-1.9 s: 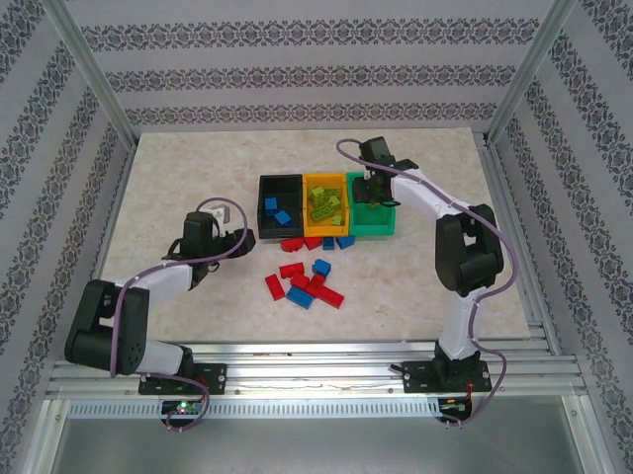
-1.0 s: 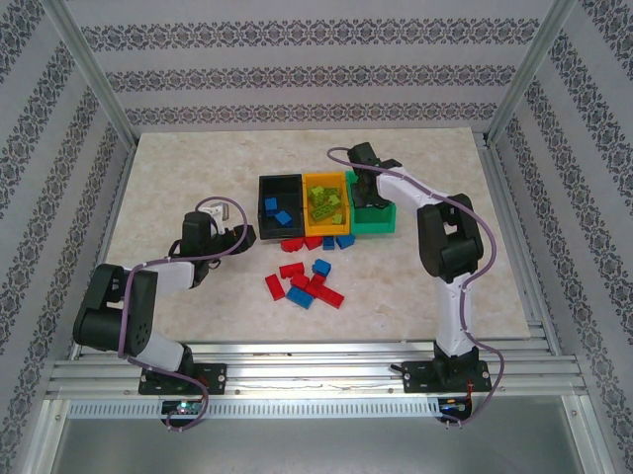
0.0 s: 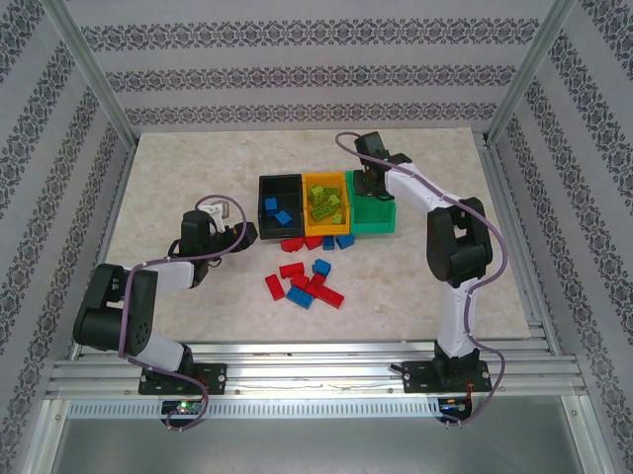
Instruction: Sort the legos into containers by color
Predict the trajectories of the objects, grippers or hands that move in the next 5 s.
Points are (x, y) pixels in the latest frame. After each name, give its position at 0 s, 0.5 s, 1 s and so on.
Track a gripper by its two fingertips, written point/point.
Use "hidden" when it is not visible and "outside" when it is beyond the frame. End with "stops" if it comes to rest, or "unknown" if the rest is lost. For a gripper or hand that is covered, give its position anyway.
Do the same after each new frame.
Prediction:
robot's left gripper: (239, 230)/(254, 227) (240, 230)/(255, 227) (240, 230)/(254, 227) (241, 210)/(256, 206) (255, 207)/(267, 202) (258, 210)/(269, 205) (257, 211)/(269, 206) (258, 212)/(269, 207) (258, 212)/(270, 208) (257, 208)/(269, 203) (252, 206)/(265, 202)
robot's right gripper: (364, 187)/(377, 187) (368, 182)/(380, 183) (366, 191)/(379, 192) (369, 192)/(377, 193) (372, 191)/(376, 191) (373, 201)/(374, 201) (371, 181)/(375, 182) (365, 185)/(375, 185) (367, 190)/(375, 190) (373, 190)/(377, 190) (339, 183)/(349, 182)

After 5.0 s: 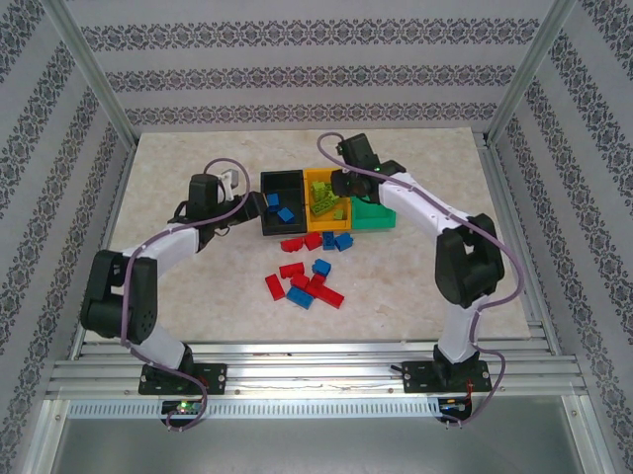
small blue brick: (343, 241) hidden hidden hidden hidden (288, 204) (288, 195) stops
long blue brick: (300, 297) (300, 297) (300, 297) (300, 297) (300, 297) (300, 297) hidden hidden (289, 295) (290, 297) (285, 317)
robot's left gripper: (252, 206)/(265, 201) (246, 247)/(261, 243) (259, 270)/(274, 266) (257, 273)/(272, 269) (258, 279)/(273, 275) (271, 291)/(287, 291) (287, 296)/(305, 300) (289, 292)/(314, 303) (279, 285)/(307, 299) (281, 281)/(306, 297) (284, 286)/(300, 296)
robot's right gripper: (339, 183)/(350, 182) (335, 207)/(349, 205) (338, 240)/(356, 236) (339, 242)/(350, 240) (312, 219)/(324, 216) (284, 193)/(302, 190) (319, 220)/(339, 216) (342, 229)/(361, 228) (341, 229)/(361, 227) (344, 230)/(364, 229) (347, 231)/(366, 230)

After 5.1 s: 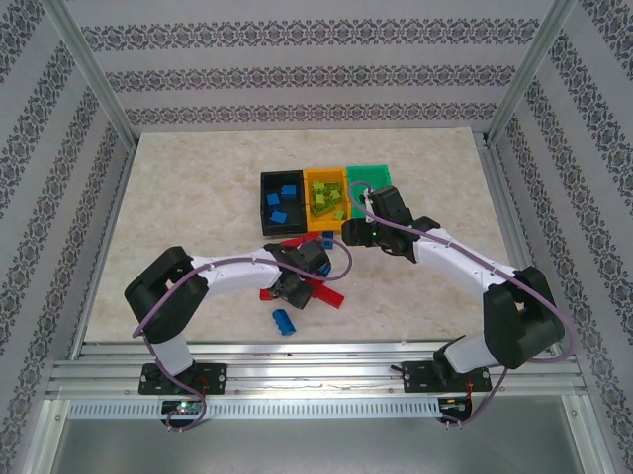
square blue brick: (321, 268) (321, 268) (321, 268) (321, 268) (321, 268) (321, 268) (321, 268) (322, 269) (319, 264) hidden (279, 188)
long blue brick: (284, 322) (274, 327) hidden hidden hidden (293, 204) (293, 204) (293, 203) (293, 203) hidden hidden
robot's left gripper: (283, 287)/(300, 298) (273, 286)/(297, 297) (259, 329)/(286, 331) (272, 330)/(283, 329) (275, 268)/(284, 266) (274, 199)/(287, 198) (270, 205)/(293, 204) (253, 240)/(276, 239) (248, 250)/(271, 248) (243, 262)/(266, 260) (239, 268)/(263, 265)
robot's right gripper: (347, 231)/(367, 230) (348, 233)/(368, 232) (349, 236)/(368, 235) (356, 241)/(376, 240) (355, 241)/(375, 241) (333, 254)/(352, 252) (319, 267)/(337, 265) (311, 267)/(329, 264) (314, 265)/(323, 263) (284, 206)/(293, 205) (291, 210)/(305, 210)

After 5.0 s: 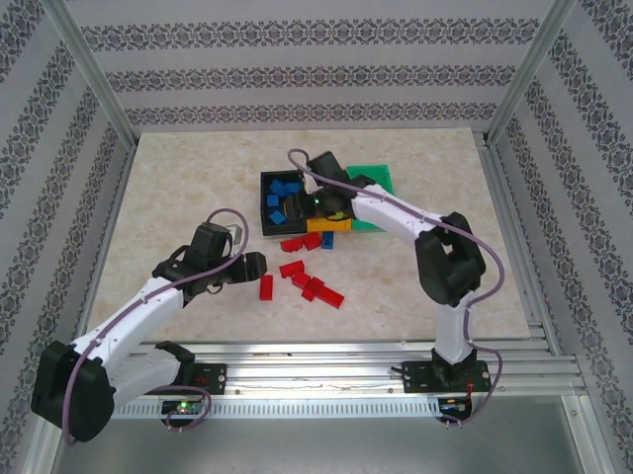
small blue brick: (327, 240) hidden (327, 240) hidden hidden hidden hidden (285, 210) stops
long red brick: (266, 287) (266, 287) (266, 287) (266, 287) (266, 287) (266, 287) (266, 287) (269, 281) (277, 264) (289, 252) (307, 244)
long red brick: (330, 296) (330, 296) (330, 296) (330, 296) (330, 296) (330, 296) (330, 296) (331, 295) (331, 293) (347, 271) (363, 250)
robot's left gripper: (239, 268)/(262, 264) (248, 268)/(270, 265) (247, 267)/(269, 263) (248, 270)/(270, 266) (246, 277)/(268, 272) (252, 293)/(274, 288) (256, 294)/(276, 289) (261, 293)/(271, 290) (274, 272)/(282, 271) (284, 248)/(291, 247) (302, 255)/(310, 255)
robot's right gripper: (290, 210)/(304, 209) (326, 240)/(344, 239) (320, 236)/(336, 235) (333, 247)/(345, 246) (327, 252)/(335, 251) (281, 199)/(294, 197) (310, 240)/(325, 237) (333, 290)/(349, 283) (332, 306)/(345, 298) (340, 299)/(348, 295) (372, 227)/(380, 227)

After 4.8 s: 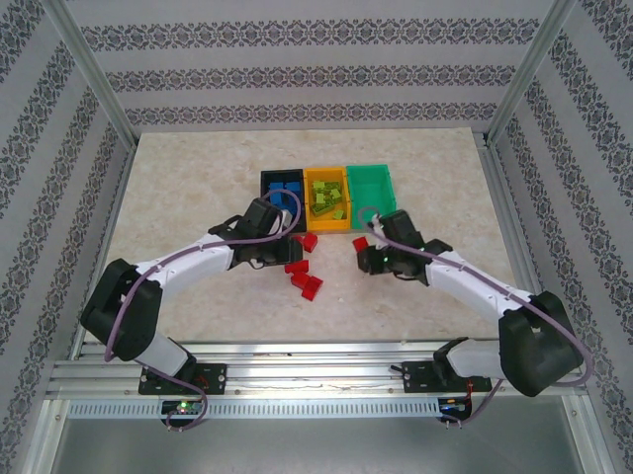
long red brick: (298, 248) (320, 238) hidden (374, 201) stops
long red brick: (363, 250) hidden hidden hidden (365, 190) (365, 190) (365, 190) (365, 190) (365, 190) (365, 190) hidden
long red brick: (312, 288) (312, 288) (312, 288) (312, 288) (312, 288) (314, 286) (319, 282) (323, 278) (323, 270) (333, 240) (364, 183)
robot's left gripper: (292, 256)/(300, 255) (316, 245)/(324, 245) (350, 207)/(359, 207) (359, 186)/(378, 187) (315, 215)/(336, 216) (273, 244)/(295, 243) (269, 244)/(290, 244) (273, 245)/(293, 244) (270, 250)/(291, 248) (276, 258)/(295, 257) (288, 278)/(308, 280)
robot's right gripper: (361, 260)/(369, 260) (363, 204)/(379, 207) (381, 228)/(397, 231) (377, 246)/(392, 248) (327, 281)/(345, 276) (302, 289)/(325, 277) (311, 293)/(332, 281) (318, 289)/(339, 279) (327, 284)/(336, 279) (337, 244)/(344, 242) (360, 192)/(373, 194)

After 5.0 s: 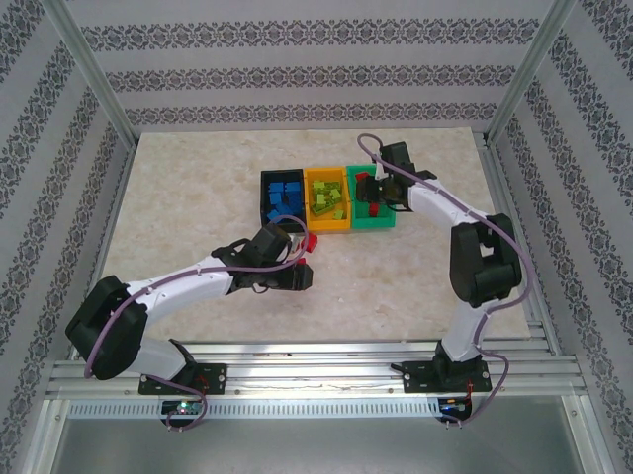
long red brick: (364, 183) (375, 195) hidden hidden hidden hidden (375, 195) (375, 195) (375, 195) (375, 195) hidden
robot's left gripper: (288, 278)/(308, 280) (290, 283)/(312, 285) (298, 280)/(316, 283) (313, 269)/(326, 271) (362, 206)/(375, 208) (351, 179)/(372, 179) (327, 194)/(348, 195) (261, 222)/(281, 216) (248, 249)/(267, 243) (247, 255)/(267, 248) (252, 260)/(270, 253)
robot's right gripper: (360, 193)/(373, 194) (362, 206)/(381, 208) (367, 212)/(387, 213) (376, 223)/(396, 224) (387, 240)/(407, 243) (387, 248)/(406, 252) (334, 270)/(356, 267) (287, 271)/(315, 262) (279, 269)/(302, 259) (304, 250)/(323, 244) (355, 183)/(378, 185)

